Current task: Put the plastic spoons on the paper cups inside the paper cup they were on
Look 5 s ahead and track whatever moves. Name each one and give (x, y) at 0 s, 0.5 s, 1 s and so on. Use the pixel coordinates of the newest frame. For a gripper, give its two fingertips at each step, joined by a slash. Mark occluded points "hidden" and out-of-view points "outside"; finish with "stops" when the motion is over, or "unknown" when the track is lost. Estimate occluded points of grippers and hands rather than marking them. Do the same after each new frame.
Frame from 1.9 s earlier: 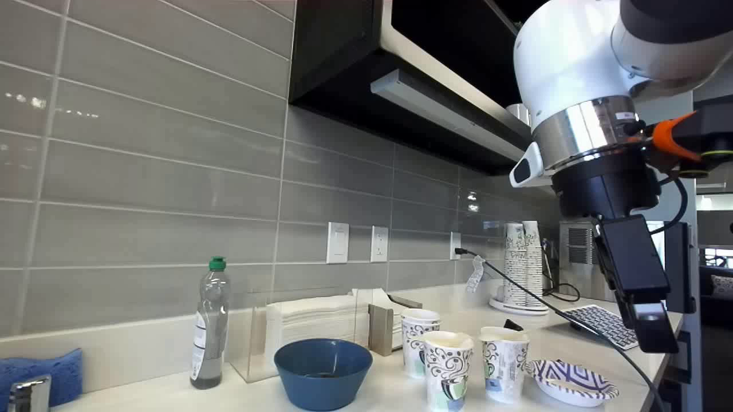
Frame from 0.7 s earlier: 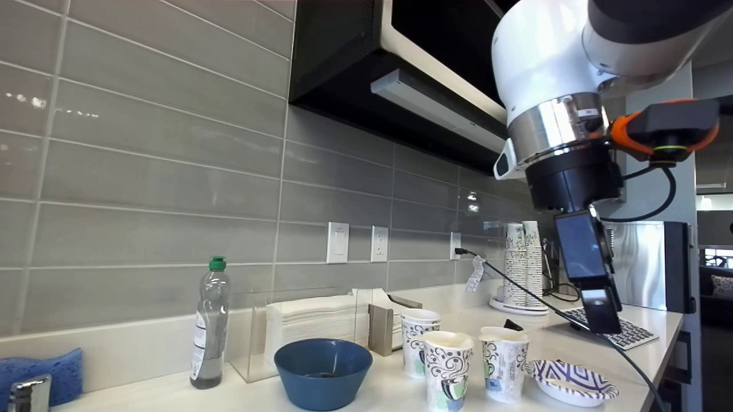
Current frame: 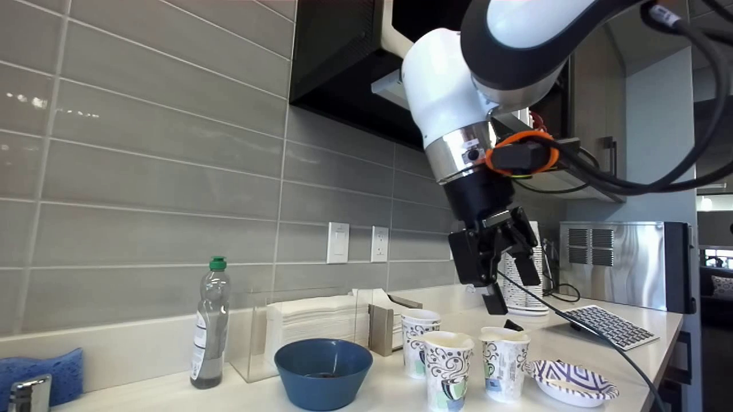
gripper: (531, 284)/(500, 311) (520, 284)/(489, 312) (498, 293)/(461, 321) (472, 303)/(432, 333) (455, 305)/(415, 338) (448, 305)/(412, 340) (448, 306)/(413, 342) (450, 316)/(414, 354) (453, 315)/(418, 353) (452, 306)/(419, 344) (442, 313)/(409, 351)

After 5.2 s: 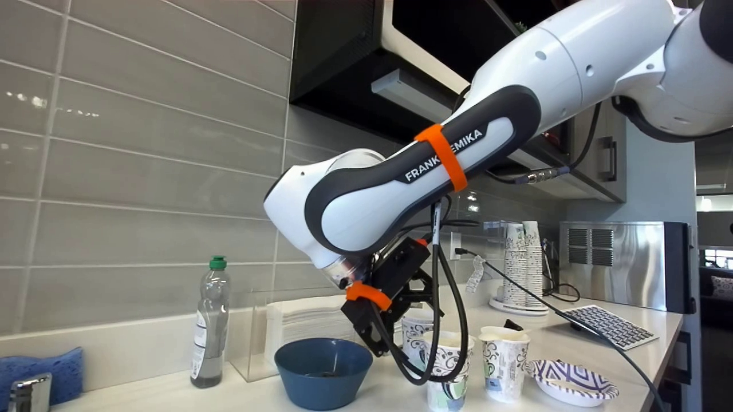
white plastic spoon: (448, 340) (448, 340) (448, 340) (446, 338) (444, 335) (438, 327) (433, 319) (429, 297) (428, 270) (423, 280) (422, 294)
gripper: (439, 315)/(407, 353) (439, 314)/(410, 353) (436, 321)/(416, 349) (431, 331)/(428, 335) (434, 324)/(433, 325) (434, 312)/(433, 313) (433, 299)/(433, 301) (430, 282)/(429, 284) (423, 263)/(422, 264) (417, 273)/(415, 274) (419, 291)/(418, 292)

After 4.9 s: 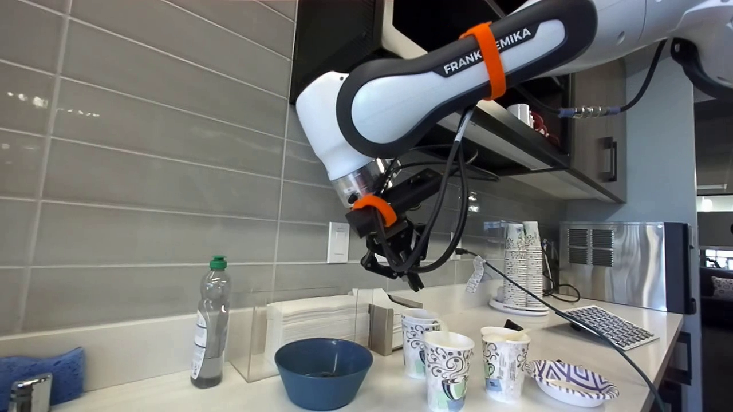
white plastic spoon: (420, 287) (426, 312) (436, 330) (441, 352) stops
gripper: (418, 286)/(417, 287) (420, 307)/(418, 308) (435, 320)/(428, 323) (458, 312)/(427, 327) (479, 308)/(430, 324) (490, 306)/(441, 318) (532, 299)/(480, 301) (542, 319)/(492, 308) (528, 330)/(484, 310) (527, 332)/(490, 314) (526, 333)/(495, 318)

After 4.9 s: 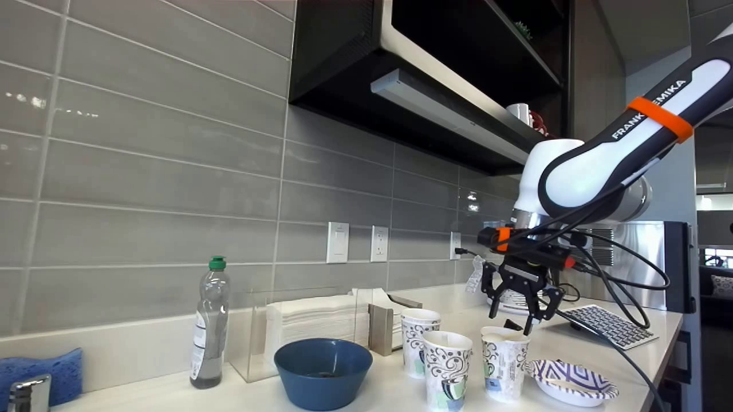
white plastic spoon: (507, 334) (507, 334) (507, 334) (506, 335) (505, 334) (507, 320) (519, 308) (522, 308) (519, 313) (513, 319) (511, 326)
gripper: (526, 333)/(494, 317) (524, 334)/(499, 322) (522, 337)/(500, 327) (516, 338)/(508, 335) (515, 337)/(508, 334) (513, 320)/(506, 318) (534, 299)/(528, 297) (540, 294)/(533, 293) (533, 299)/(527, 297) (527, 302)/(521, 300) (527, 309)/(521, 308)

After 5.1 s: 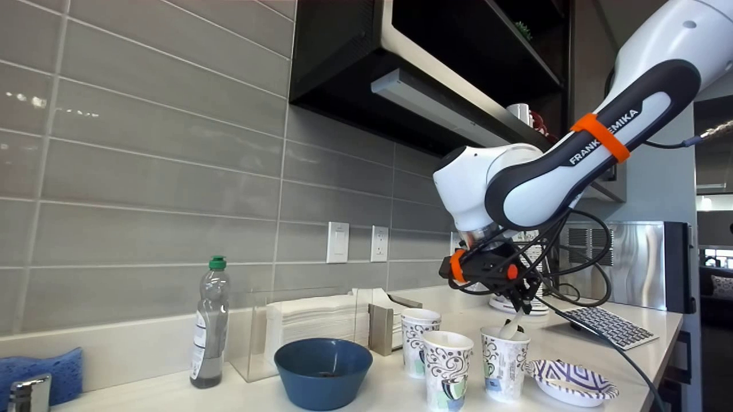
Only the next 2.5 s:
white plastic spoon: (511, 327) (510, 330) (500, 351) stops
gripper: (527, 309)/(521, 308) (524, 313)/(517, 312) (528, 313)/(503, 308) (533, 300)/(493, 294) (534, 272)/(487, 267) (534, 270)/(483, 263)

